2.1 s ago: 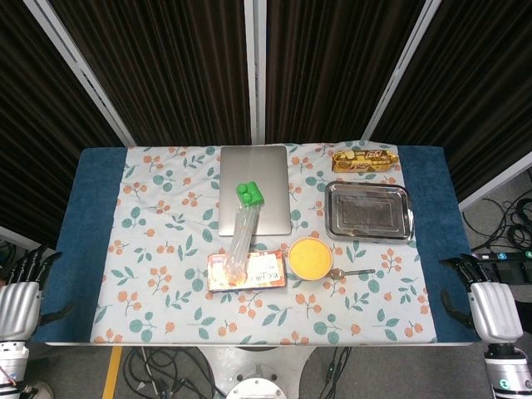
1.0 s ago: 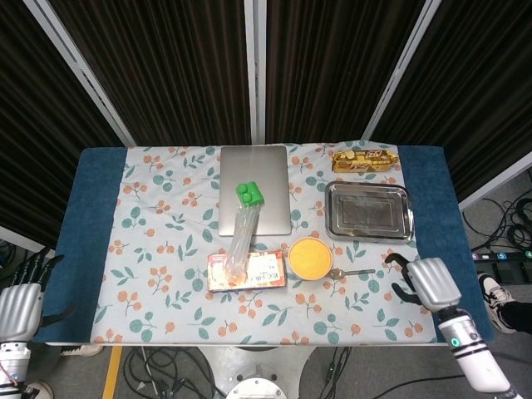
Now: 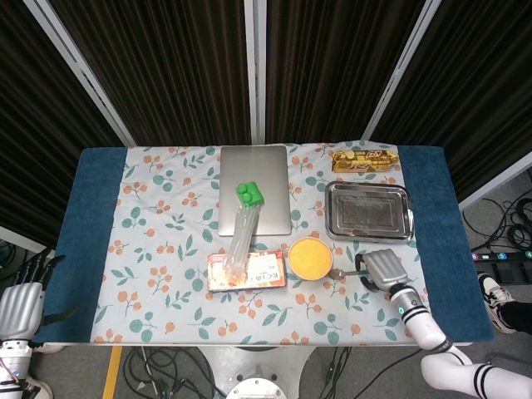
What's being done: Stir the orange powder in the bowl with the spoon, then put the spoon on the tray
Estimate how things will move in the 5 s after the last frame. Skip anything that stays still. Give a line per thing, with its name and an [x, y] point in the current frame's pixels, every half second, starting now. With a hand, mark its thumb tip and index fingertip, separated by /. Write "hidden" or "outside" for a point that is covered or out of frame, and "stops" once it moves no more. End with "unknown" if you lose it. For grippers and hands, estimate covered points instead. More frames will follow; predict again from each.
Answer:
metal spoon: [350, 273] [350, 274] [352, 277] [353, 253] [334, 246] [324, 240] [320, 242] [314, 250] stops
right robot hand: [362, 278]/[358, 270] [361, 276]/[358, 270] [362, 275]/[358, 269] [366, 250]/[359, 244] [343, 243]/[338, 237] [331, 238]/[326, 233] [327, 239]/[322, 233] [322, 245]/[317, 238] stops

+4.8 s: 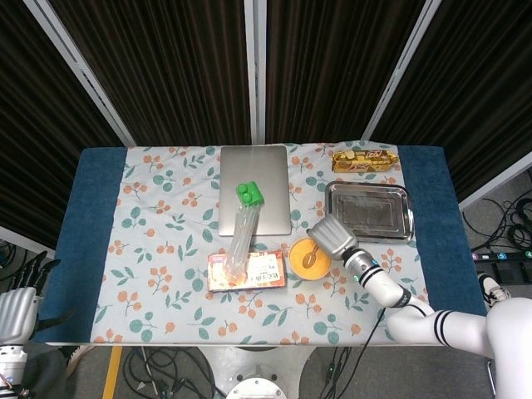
metal spoon: [315, 250] [315, 250] [315, 250] [316, 250] [317, 249] [315, 249] [317, 248] [323, 243] [316, 244] stops
right robot hand: [320, 246]/[315, 239] [320, 245]/[314, 238] [321, 245]/[315, 237] [323, 244]/[318, 236] [323, 244]/[318, 236] [322, 243]/[317, 236] [323, 241]/[319, 234] [330, 234]/[327, 227] [322, 234]/[318, 227] [322, 236]/[317, 230] [322, 238]/[316, 232]

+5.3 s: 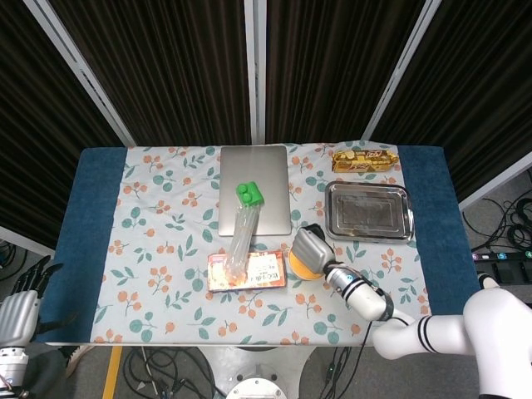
metal spoon: [313, 249] [311, 249] [311, 247] [309, 245] [311, 242] [308, 241] [304, 241] [309, 241] [317, 240] [332, 229] [365, 215]
right robot hand: [321, 239]/[316, 234] [321, 240]/[315, 234] [324, 244]/[317, 237] [321, 246]/[315, 238] [322, 244]/[316, 236] [320, 243]/[314, 236] [315, 243]/[310, 236] [321, 240]/[316, 233] [330, 236]/[324, 229] [345, 224]/[340, 216] [379, 216]/[376, 209]

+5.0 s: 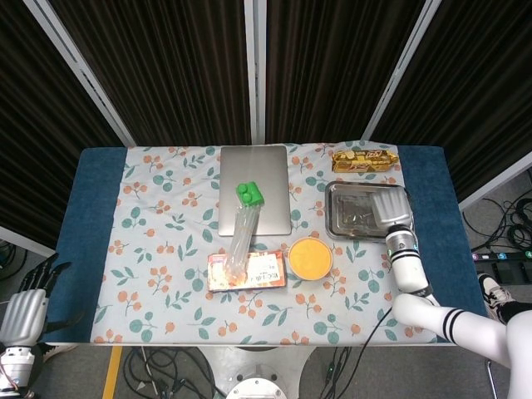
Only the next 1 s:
right robot hand: [379, 216]/[376, 209] [378, 223]/[375, 214] [389, 226]/[388, 209]

